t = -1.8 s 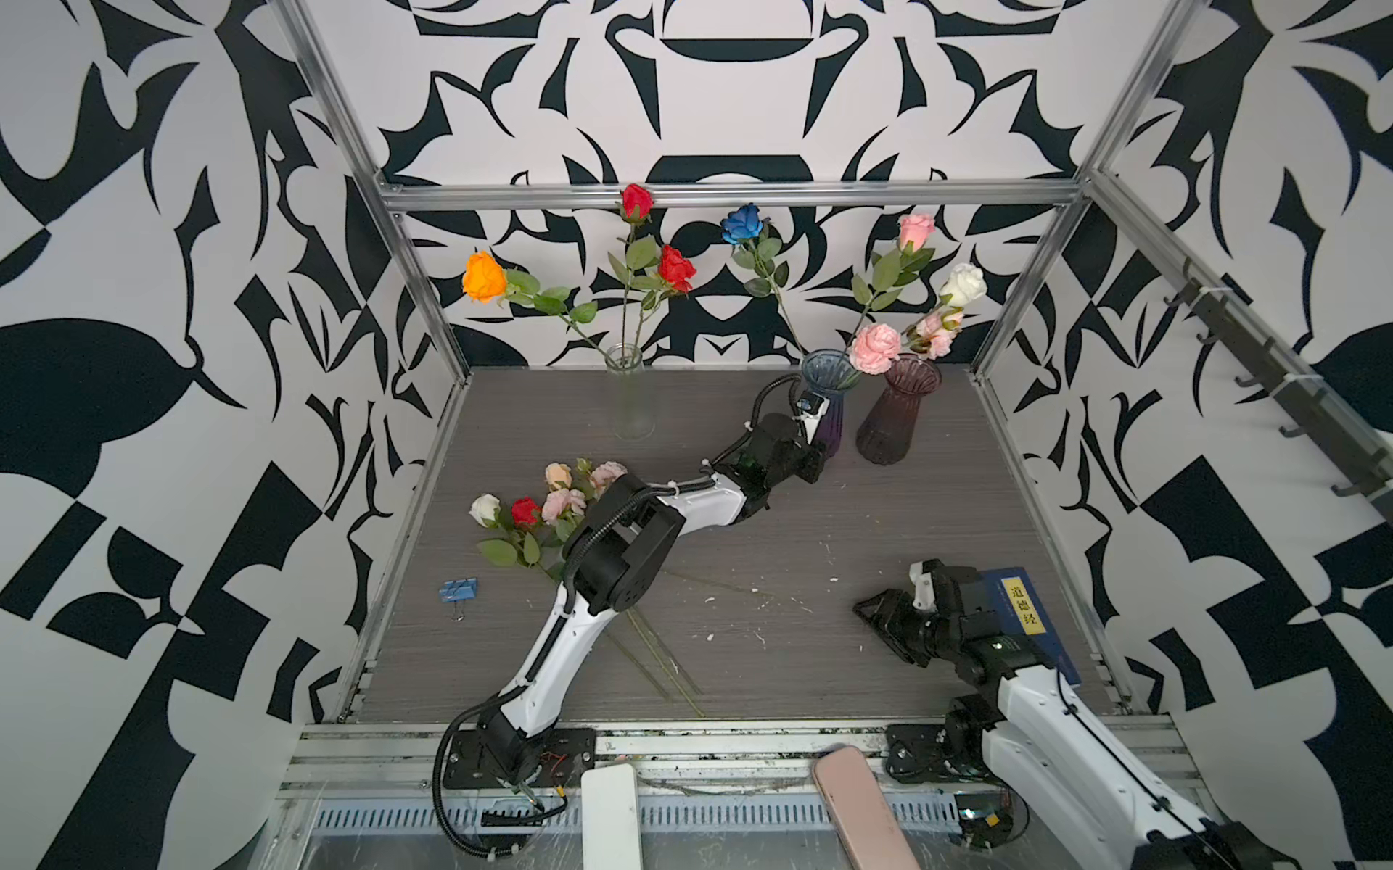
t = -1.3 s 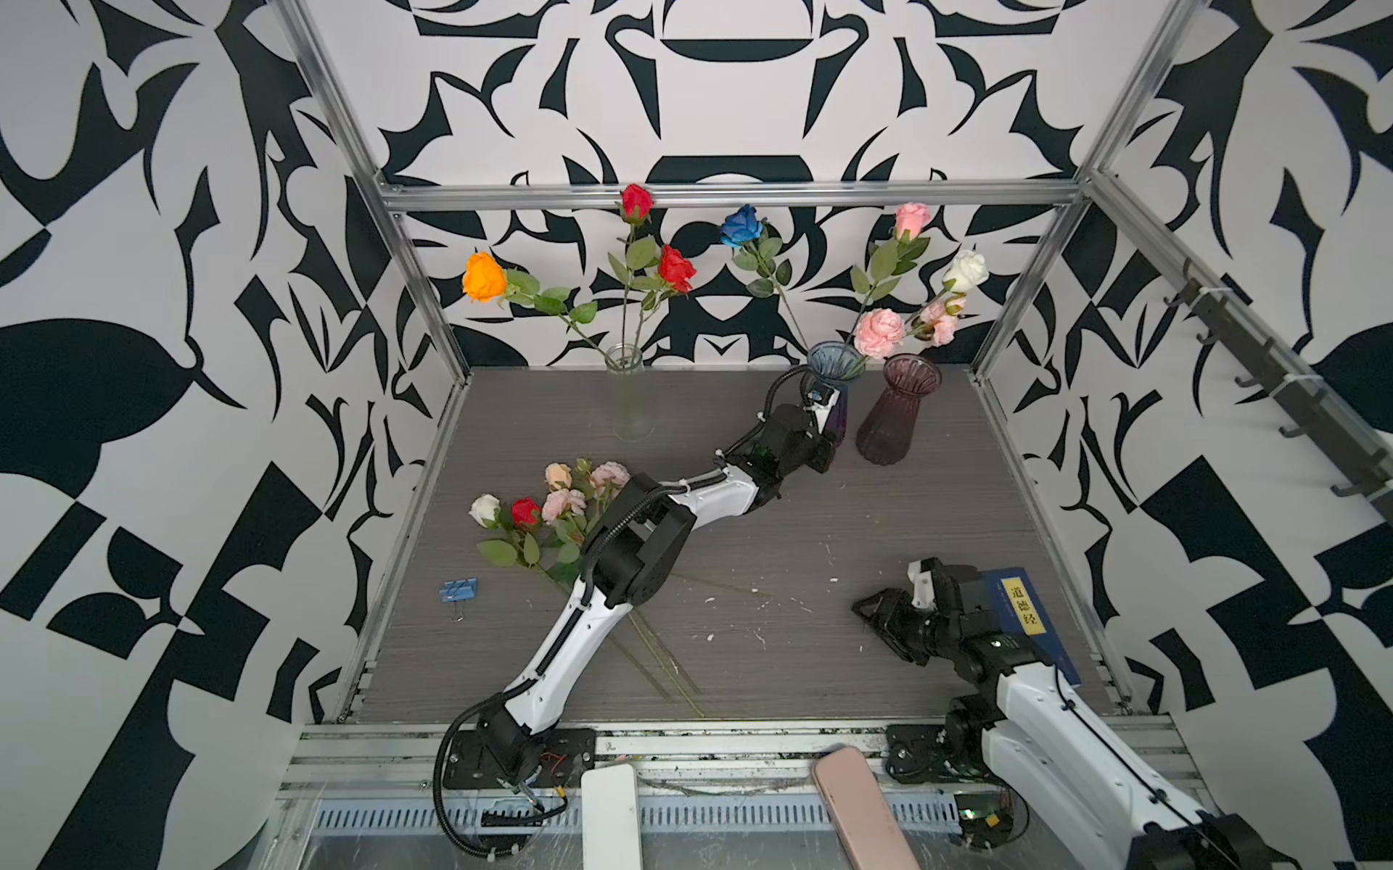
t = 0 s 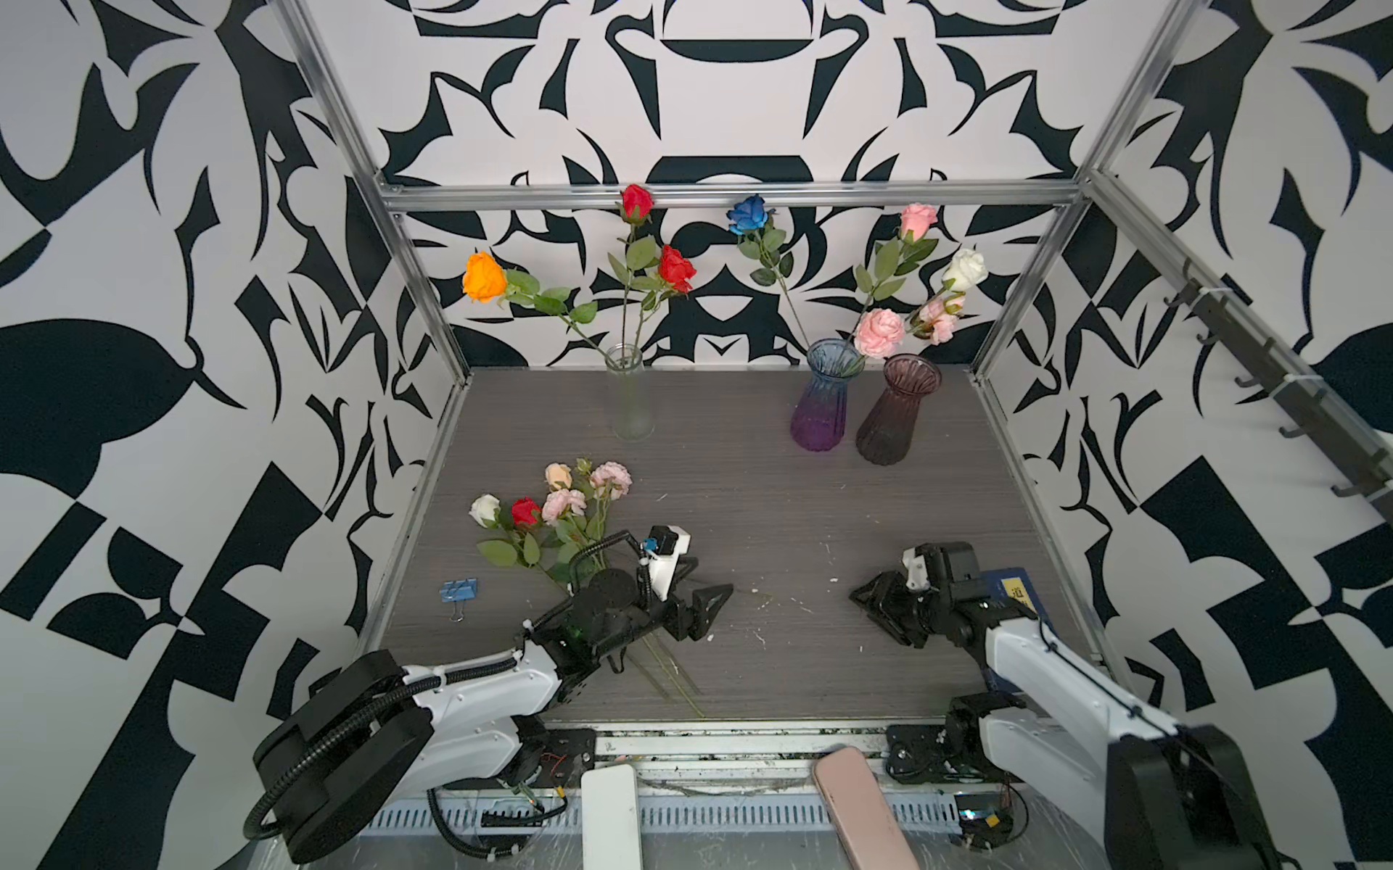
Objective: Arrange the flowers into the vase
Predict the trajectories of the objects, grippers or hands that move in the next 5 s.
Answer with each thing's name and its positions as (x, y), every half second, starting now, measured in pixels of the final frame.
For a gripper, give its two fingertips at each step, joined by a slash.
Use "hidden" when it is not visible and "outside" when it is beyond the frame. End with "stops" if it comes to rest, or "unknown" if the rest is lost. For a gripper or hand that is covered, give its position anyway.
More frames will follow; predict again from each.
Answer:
dark red glass vase: (895, 411) (895, 411) (895, 411) (895, 411) (903, 415) (886, 478) (834, 539) (795, 542) (764, 518) stops
robot's left gripper: (698, 561)/(732, 588) (712, 550)/(744, 578) (710, 548)/(744, 577) (710, 546)/(745, 577) (710, 545)/(745, 577) (711, 547)/(745, 577) (711, 549)/(744, 577) (711, 548)/(744, 576) (710, 547)/(742, 573) (641, 548)/(674, 548) (588, 570)/(615, 553)
robot's right gripper: (853, 595)/(869, 613) (911, 461)/(925, 479) (937, 405)/(948, 425) (933, 382)/(941, 401) (940, 398)/(941, 402) (949, 472)/(952, 475) (873, 553)/(875, 555) (836, 540)/(838, 542) (814, 505)/(833, 517) (874, 540)/(894, 551) (855, 618)/(872, 628)

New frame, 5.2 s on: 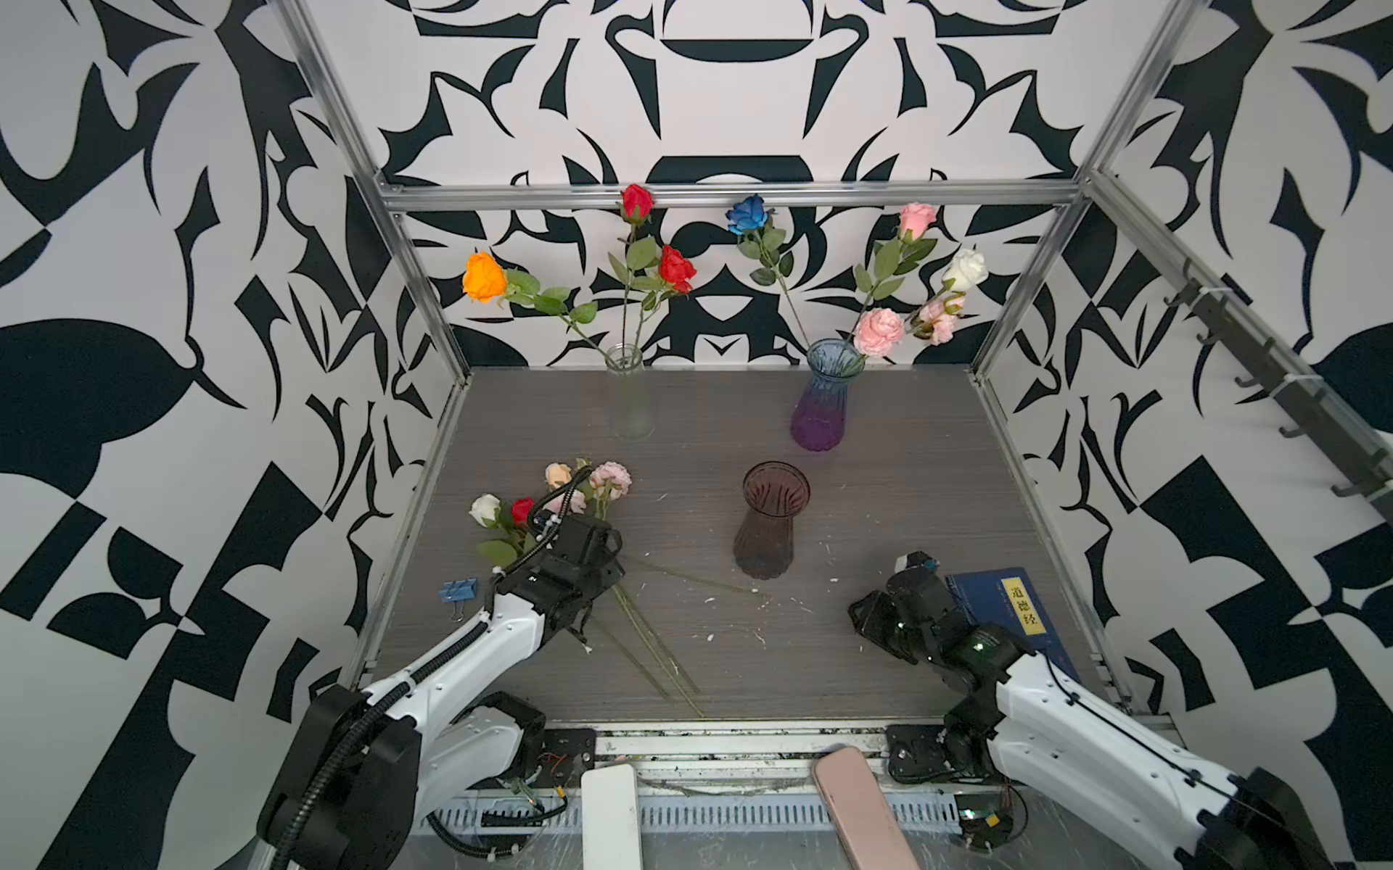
pink peony stem: (612, 561) (612, 561) (617, 563) (618, 563) (621, 565) (605, 547) (585, 454) (620, 336) (714, 309) (829, 402) (864, 431)
robot's left gripper: (587, 576)/(612, 557) (598, 590)/(623, 571) (614, 577)/(616, 576) (609, 581)/(619, 573) (616, 583)/(622, 578) (613, 572)/(615, 570) (587, 502)/(589, 500) (630, 357)/(633, 356) (727, 360)/(730, 361) (754, 396)/(796, 416) (641, 523)/(670, 527)

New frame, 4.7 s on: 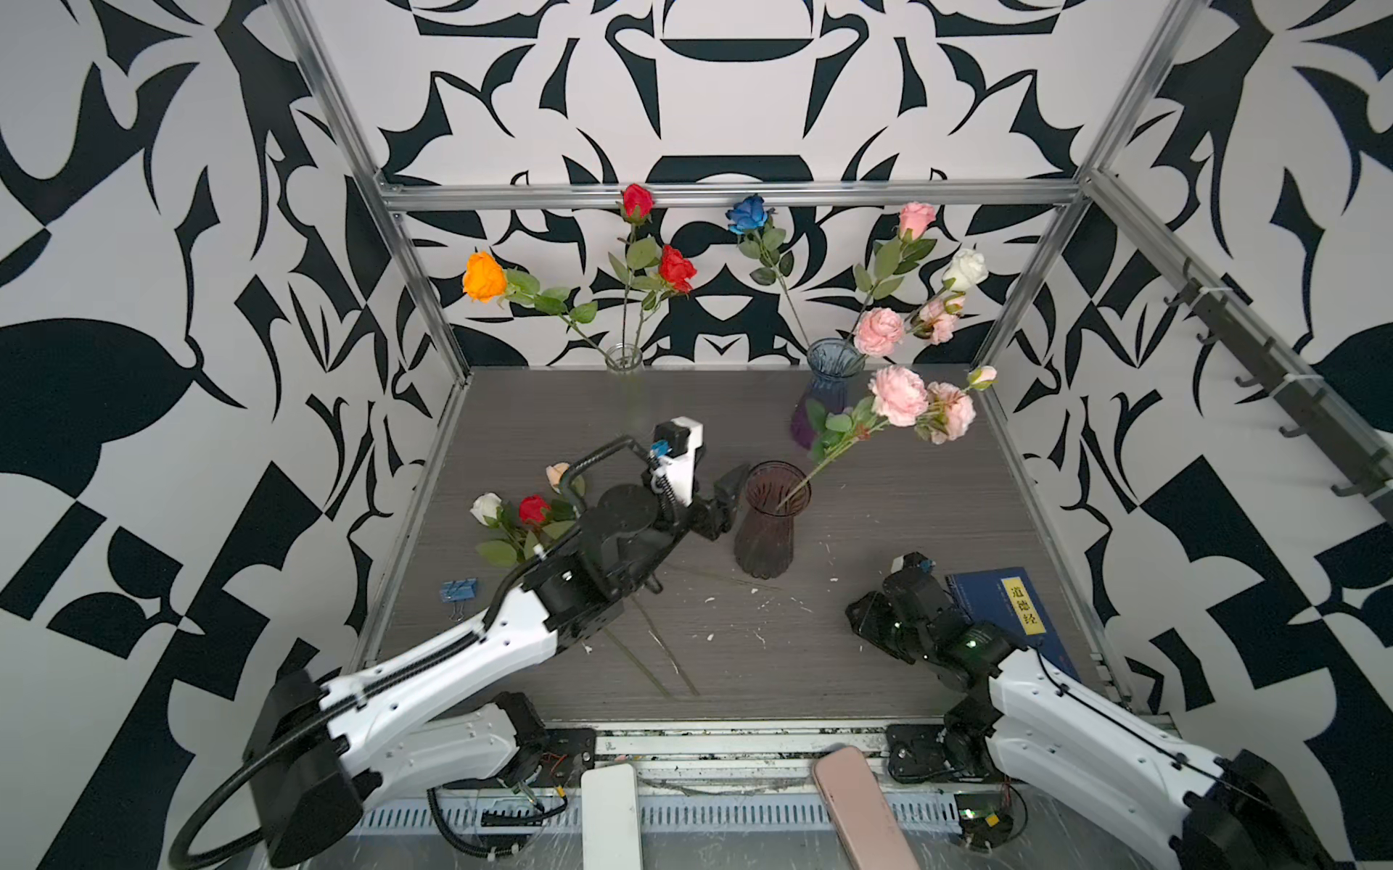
pink peony stem: (875, 439) (857, 426) (838, 413) (827, 405) stops
red rose: (629, 546) (629, 546) (629, 546) (629, 546) (629, 544) (629, 539) (634, 523) (637, 502) (599, 430) (607, 355) (696, 367)
robot's left gripper: (707, 446)/(748, 464) (614, 545)/(643, 542) (583, 571)/(599, 558) (608, 563)/(621, 552) (613, 557)/(625, 545) (608, 543)/(622, 530) (612, 540)/(613, 539) (601, 514)/(602, 513) (583, 422)/(584, 421) (605, 353)/(607, 352) (717, 386)/(719, 387)

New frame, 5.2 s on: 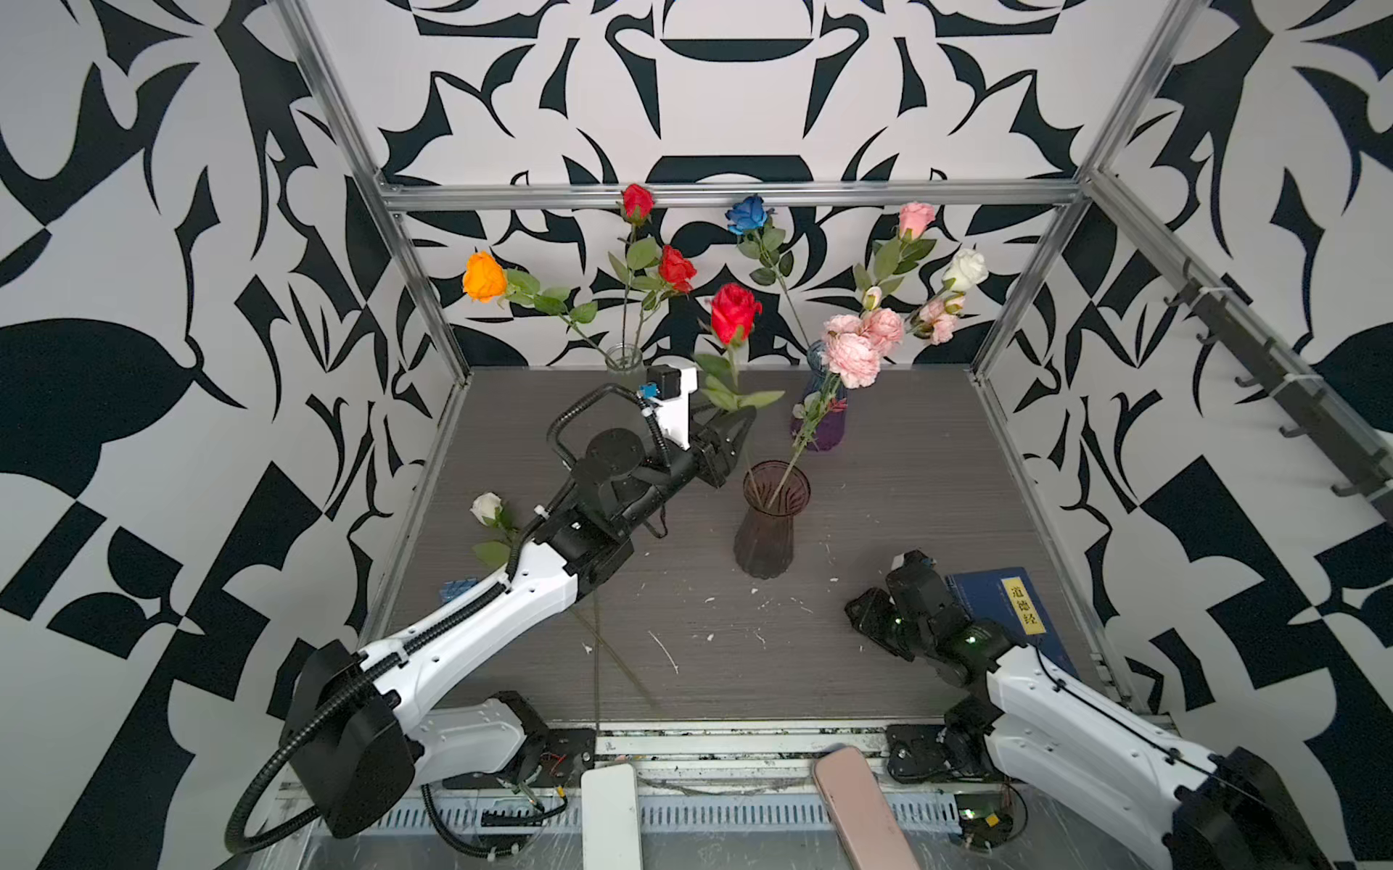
red rose: (742, 400) (713, 425) (704, 436) stops
peach rose: (596, 574) (596, 574) (596, 574) (596, 574) (596, 574) (596, 574) (596, 574) (619, 570) (624, 572) (623, 572) (601, 562)
robot's left gripper: (731, 400)/(754, 409) (683, 450)/(731, 467) (590, 529)/(644, 527) (552, 554)/(607, 530) (554, 554)/(603, 529) (579, 548)/(609, 533) (593, 527)/(608, 520) (602, 519)/(603, 518) (606, 522)/(607, 522) (608, 523)/(610, 522) (578, 510)/(580, 509)

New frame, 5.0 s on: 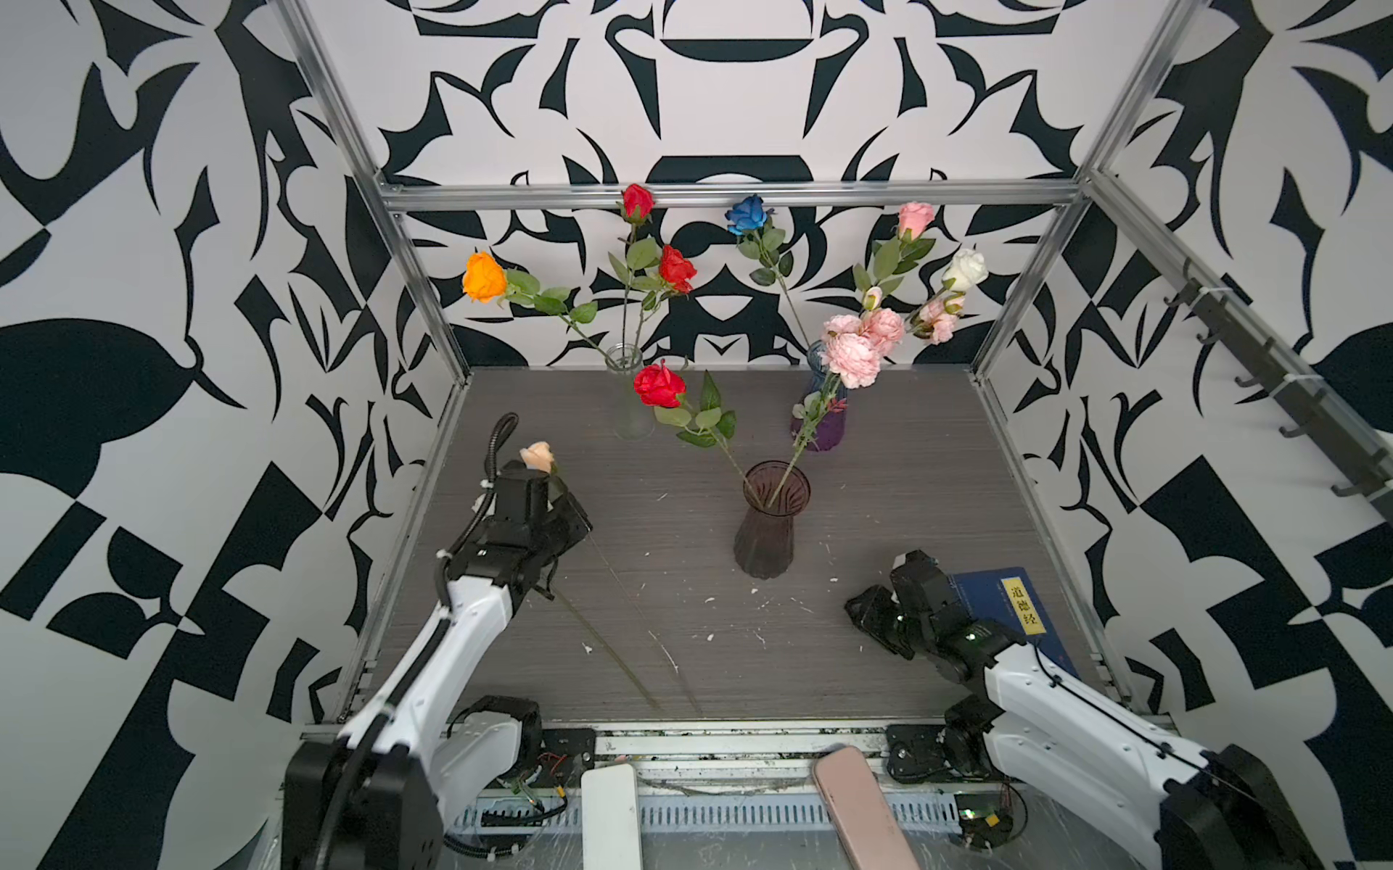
red rose: (703, 437) (703, 437) (704, 437) (705, 437) (727, 432) (755, 427) (752, 426) (744, 426) (738, 426) (720, 411) (710, 424)
peach rose: (603, 568) (568, 477) (603, 410) (648, 346) (666, 330) (677, 326) (687, 346) (686, 359) (701, 352) stops
robot's left gripper: (580, 515)/(581, 514) (544, 443)/(545, 442) (592, 391)/(593, 390) (660, 317)/(662, 317) (664, 289)/(666, 290) (676, 298)/(678, 298) (690, 332)/(692, 332) (689, 338)/(691, 338) (689, 331)/(691, 331) (710, 344)/(713, 344) (700, 334)/(702, 334)

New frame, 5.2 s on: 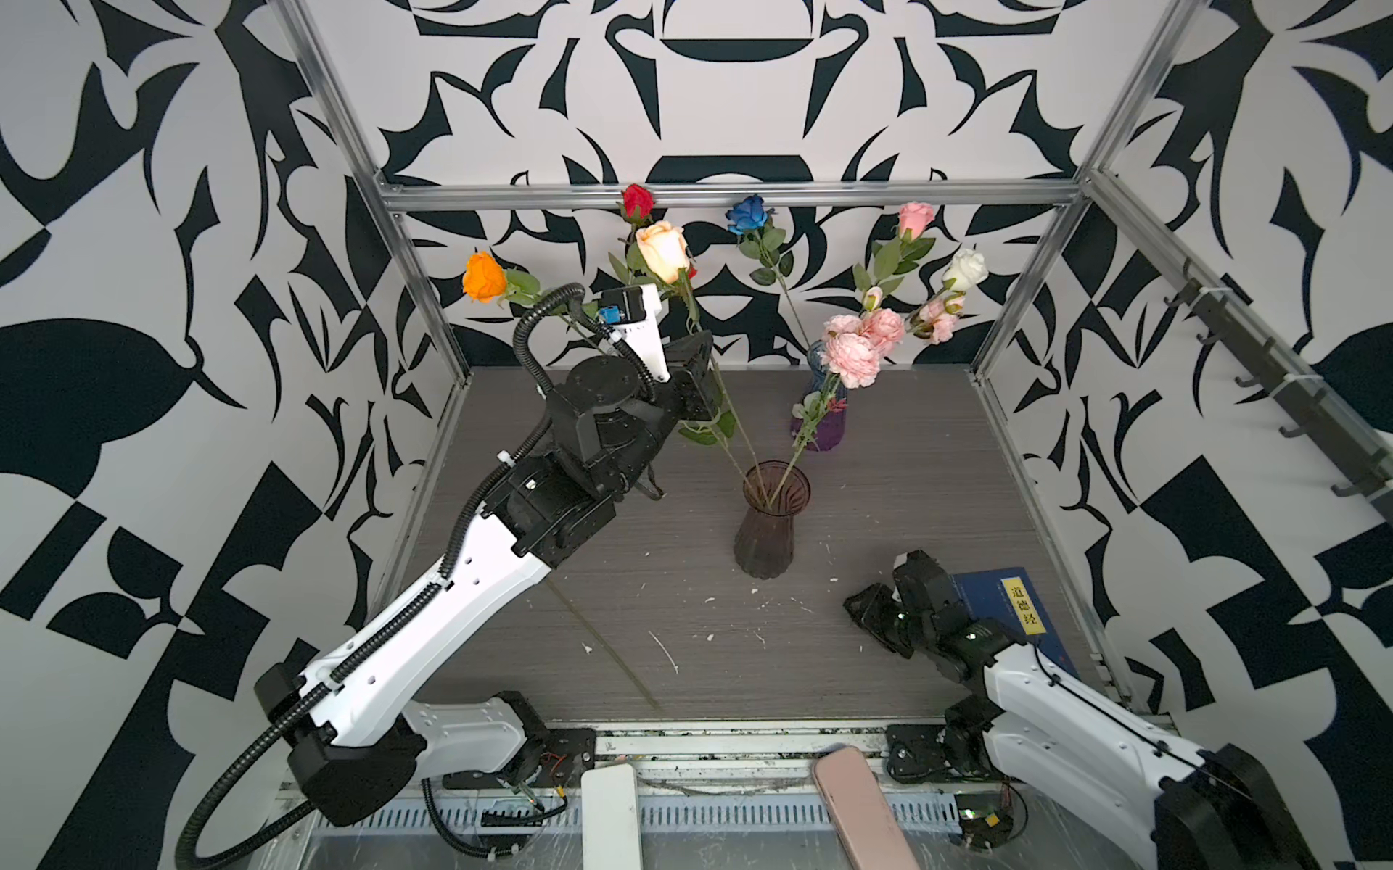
peach rose: (705, 355) (760, 394) (775, 424) (745, 424) (720, 422) stops
robot's left gripper: (708, 337)/(710, 337) (765, 384)/(767, 385) (730, 395)/(797, 405) (653, 414)/(711, 424) (583, 531)/(626, 525) (544, 589)/(577, 574) (541, 602)/(552, 591) (553, 601)/(564, 590) (551, 596)/(562, 583) (551, 588)/(558, 581) (558, 581)/(558, 581)

